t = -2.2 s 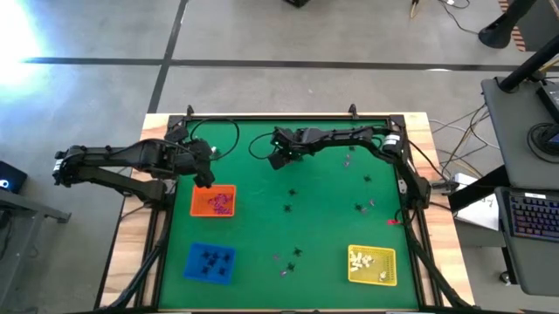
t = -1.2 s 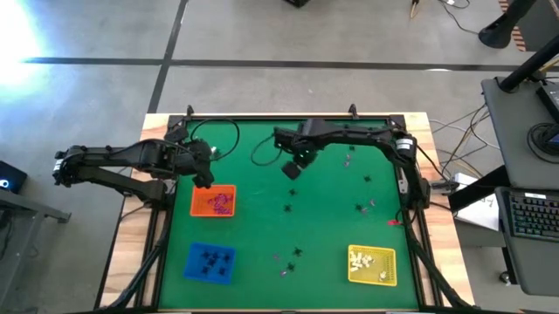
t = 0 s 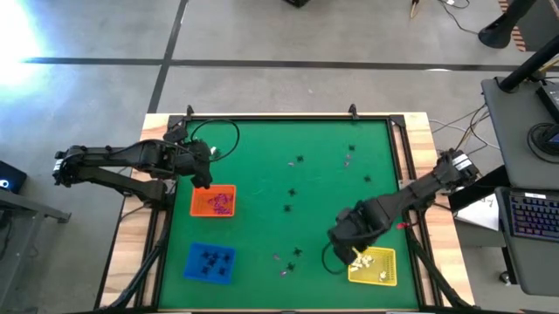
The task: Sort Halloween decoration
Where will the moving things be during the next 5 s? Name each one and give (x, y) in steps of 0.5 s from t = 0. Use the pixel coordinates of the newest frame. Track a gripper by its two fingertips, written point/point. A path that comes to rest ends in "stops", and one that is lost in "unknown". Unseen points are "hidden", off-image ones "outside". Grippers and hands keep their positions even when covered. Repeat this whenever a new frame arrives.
robot's left gripper: (202, 149)/(204, 153) (203, 152)/(205, 156) (205, 156)/(208, 161) (200, 154)/(204, 157) (204, 149)/(209, 152) (211, 145)/(216, 148) (208, 151)/(213, 155) (208, 151)/(213, 154) (211, 150)/(212, 150) (205, 151)/(205, 151) (213, 148)/(213, 148)
robot's right gripper: (360, 246)/(361, 245) (369, 263)/(369, 262) (373, 264)/(373, 263) (362, 235)/(362, 235) (351, 217)/(351, 216) (347, 205)/(347, 204) (346, 204)/(347, 203) (346, 204)/(346, 203) (346, 204)/(346, 203) (346, 203)/(346, 203) (324, 206)/(324, 206)

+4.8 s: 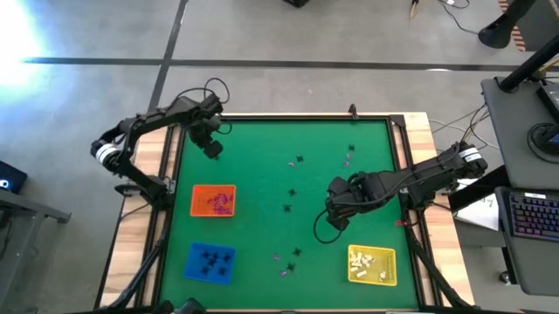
small white figurine: hidden (236, 143) (236, 143) hidden hidden hidden hidden (243, 146) (245, 153) (249, 159) (254, 158)
robot's left gripper: (205, 146)/(205, 146) (216, 149)/(216, 149) (230, 139)/(231, 141) (232, 141)/(236, 147) (232, 140)/(235, 145) (232, 145)/(234, 148) (238, 150)/(238, 150) (239, 147)/(239, 147) (241, 155)/(241, 155) (246, 162)/(246, 162) (251, 159)/(251, 159)
robot's right gripper: (342, 203)/(343, 202) (312, 202)/(312, 202) (309, 201)/(309, 200) (304, 196)/(304, 196) (304, 196)/(304, 196) (305, 199)/(305, 199) (304, 198)/(305, 197) (303, 192)/(304, 192) (293, 199)/(295, 197) (260, 172)/(263, 171) (257, 167)/(260, 167)

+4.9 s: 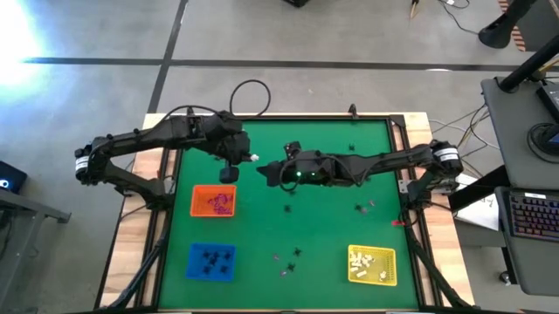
robot's right gripper: (258, 168)/(260, 168) (257, 159)/(260, 159) (258, 159)/(261, 158) (258, 157)/(263, 157) (256, 156)/(259, 156) (255, 157)/(256, 157) (258, 158)/(258, 158) (300, 201)/(300, 200) (340, 244)/(341, 244) (363, 271)/(366, 269) (369, 258)/(374, 256)

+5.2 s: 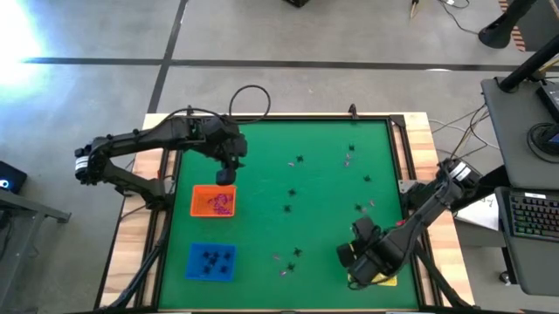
robot's left gripper: (244, 157)/(244, 165) (256, 173)/(256, 182) (277, 191)/(277, 200) (287, 199)/(287, 208) (287, 206)/(287, 214) (286, 209)/(286, 210) (283, 209)/(283, 209) (255, 219)/(255, 219) (226, 251)/(226, 251) (219, 258)/(219, 258) (218, 257)/(218, 262)
robot's right gripper: (360, 246)/(364, 244) (362, 226)/(367, 224) (370, 215)/(374, 213) (368, 208)/(372, 207) (368, 208)/(372, 207) (368, 208)/(372, 206) (367, 207)/(371, 204) (364, 202)/(368, 200) stops

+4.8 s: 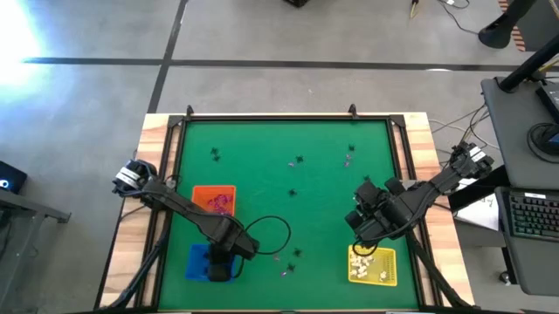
robot's left gripper: (218, 259)/(218, 261) (214, 247)/(214, 253) (217, 219)/(217, 225) (204, 201)/(204, 207) (202, 191)/(202, 198) (202, 186)/(202, 192) (202, 186)/(202, 192) (202, 186)/(202, 192) (202, 186)/(203, 192) (200, 185)/(200, 191) (198, 184)/(198, 190)
robot's right gripper: (362, 199)/(366, 196) (360, 196)/(363, 192) (338, 183)/(341, 180) (341, 163)/(347, 162) (346, 155)/(351, 154) (343, 160)/(348, 158) (345, 165)/(349, 163) (343, 166)/(347, 165) (346, 164)/(346, 164) (340, 163)/(340, 163) (301, 171)/(301, 171)

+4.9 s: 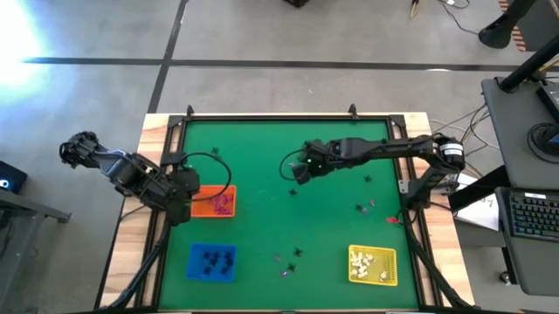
robot's left gripper: (199, 185)/(199, 191) (195, 177)/(195, 183) (194, 177)/(195, 183) (193, 176)/(194, 182) (193, 176)/(194, 182) (194, 176)/(195, 183) (199, 178)/(199, 184) (191, 148)/(194, 154) (201, 140)/(205, 143) (209, 128)/(214, 131) (210, 141)/(217, 142)
robot's right gripper: (309, 170)/(309, 170) (281, 178)/(281, 178) (253, 182)/(253, 182) (233, 193)/(233, 193) (230, 199)/(230, 199) (229, 201)/(230, 200) (243, 199)/(245, 196) (274, 181)/(277, 177) (311, 157)/(314, 154) (328, 146)/(331, 142) (330, 147)/(332, 143)

